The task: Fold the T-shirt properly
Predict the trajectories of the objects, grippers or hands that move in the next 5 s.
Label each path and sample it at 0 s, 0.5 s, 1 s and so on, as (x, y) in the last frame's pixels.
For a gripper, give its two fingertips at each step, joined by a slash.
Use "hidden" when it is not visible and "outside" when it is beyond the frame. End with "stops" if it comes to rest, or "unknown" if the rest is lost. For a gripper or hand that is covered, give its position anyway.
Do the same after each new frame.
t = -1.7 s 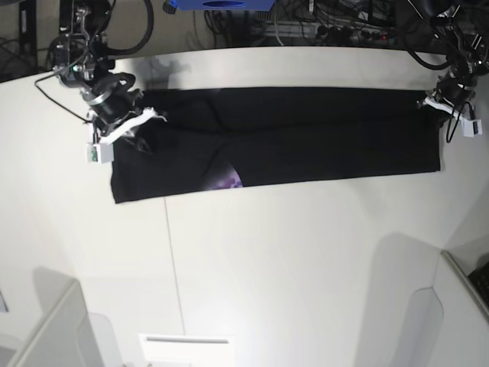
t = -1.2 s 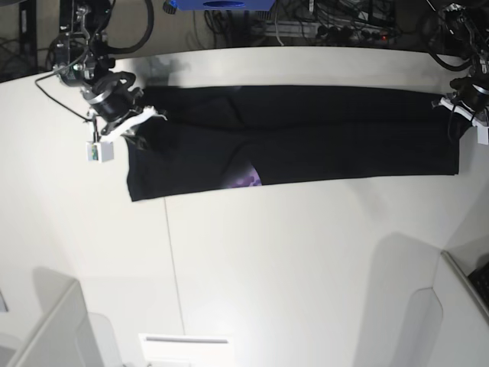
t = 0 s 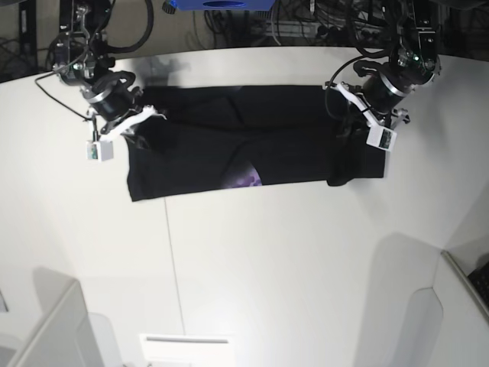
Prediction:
black T-shirt with orange and purple print: (253, 138) (249, 138) (246, 138) stops
robot's left gripper: (336, 137)/(333, 136) (306, 143)/(303, 141) (295, 144)/(292, 142) (289, 140)/(286, 139) (289, 140)/(286, 139) (297, 144)/(271, 133) (336, 136)/(336, 136) (413, 114)/(413, 114) (405, 118)/(405, 118) (383, 127)/(383, 127) (376, 128)/(376, 128)
robot's right gripper: (149, 154)/(149, 154) (148, 154)/(147, 154) (148, 154)/(147, 154) (147, 155)/(147, 155) (147, 155)/(147, 155) (147, 155)/(147, 155) (164, 162)/(138, 156) (129, 182)/(105, 168) (144, 154)/(121, 147) (161, 153)/(138, 147) (156, 155)/(145, 150)

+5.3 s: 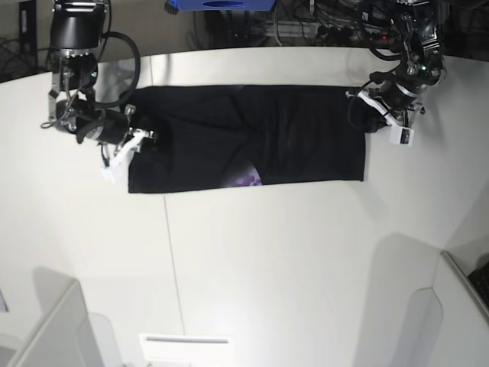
black T-shirt with orange and purple print: (244, 138) (234, 140) (235, 146) (248, 149) (261, 150) (276, 149) (285, 147) stops
robot's left gripper: (362, 130)/(362, 130) (355, 130)/(355, 130) (311, 135)/(311, 135) (326, 137)/(326, 137) (335, 138)/(335, 137) (340, 134)/(340, 134) (372, 131)/(372, 131) (379, 125)/(379, 125) (399, 116)/(399, 116) (426, 110)/(426, 110) (426, 111)/(426, 111)
robot's right gripper: (165, 150)/(160, 148) (150, 156)/(148, 155) (182, 165)/(180, 164) (205, 180)/(202, 179) (242, 180)/(240, 179) (277, 170)/(274, 169) (293, 171)/(290, 171) (294, 169)/(291, 168) (301, 164)/(287, 162) (321, 168)/(286, 164) (334, 171)/(299, 170)

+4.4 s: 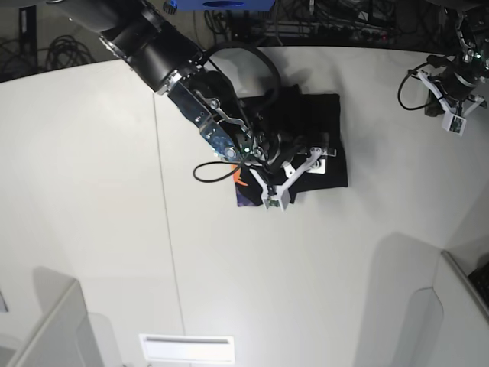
black T-shirt with orange and purple print: (288, 146) (287, 147) (286, 147) (286, 147) (285, 146) (285, 144) (285, 144) (286, 144) (282, 136) (277, 130) (268, 127)
robot's left gripper: (425, 114)/(424, 114) (426, 111)/(426, 111) (426, 111)/(426, 111) (425, 108)/(425, 108) (419, 113)/(419, 113) (396, 148)/(356, 140) (356, 149)/(322, 150) (334, 145)/(320, 145) (323, 143)/(318, 141) (308, 152)/(304, 147) (296, 156)/(293, 150)
robot's right gripper: (320, 167)/(286, 163) (338, 166)/(303, 166) (349, 166)/(314, 172) (387, 169)/(352, 181) (271, 187)/(266, 187) (208, 167)/(208, 167) (207, 155)/(207, 155) (193, 160)/(192, 160) (164, 148)/(164, 148) (149, 132)/(149, 132) (152, 125)/(152, 125)

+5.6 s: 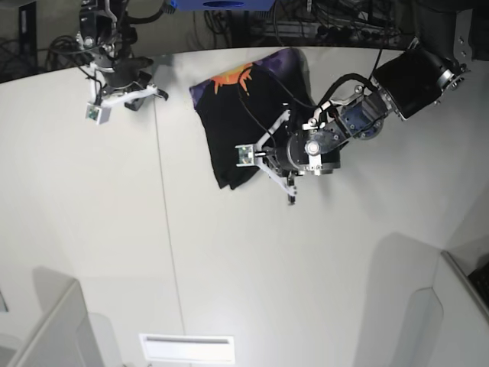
black T-shirt with orange and purple print: (254, 116) (257, 126) (257, 135) (251, 138) (251, 139) (252, 141) stops
robot's left gripper: (267, 154)/(267, 148) (265, 164)/(266, 158) (252, 164)/(254, 159) (249, 166)/(250, 160) (248, 169)/(250, 163) (250, 196)/(254, 175) (240, 214)/(245, 185) (274, 264)/(270, 253) (327, 189)/(327, 189) (377, 125)/(377, 125) (386, 79)/(386, 79)
robot's right gripper: (134, 112)/(133, 112) (140, 110)/(140, 110) (140, 116)/(140, 116) (140, 115)/(139, 114) (140, 114)/(140, 114) (142, 113)/(142, 113) (143, 113)/(142, 113) (125, 118)/(125, 118) (104, 114)/(104, 114) (117, 87)/(117, 87) (107, 49)/(107, 49)

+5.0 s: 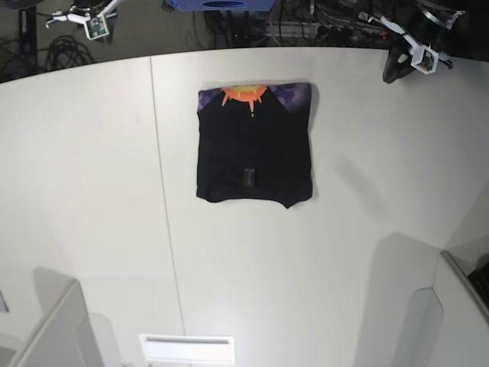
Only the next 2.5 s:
robot's left gripper: (386, 79)/(386, 79) (387, 23)/(387, 23) outside outside outside (324, 6)/(323, 6)
robot's right gripper: (107, 49)/(107, 49) (115, 13)/(115, 13) outside outside outside outside

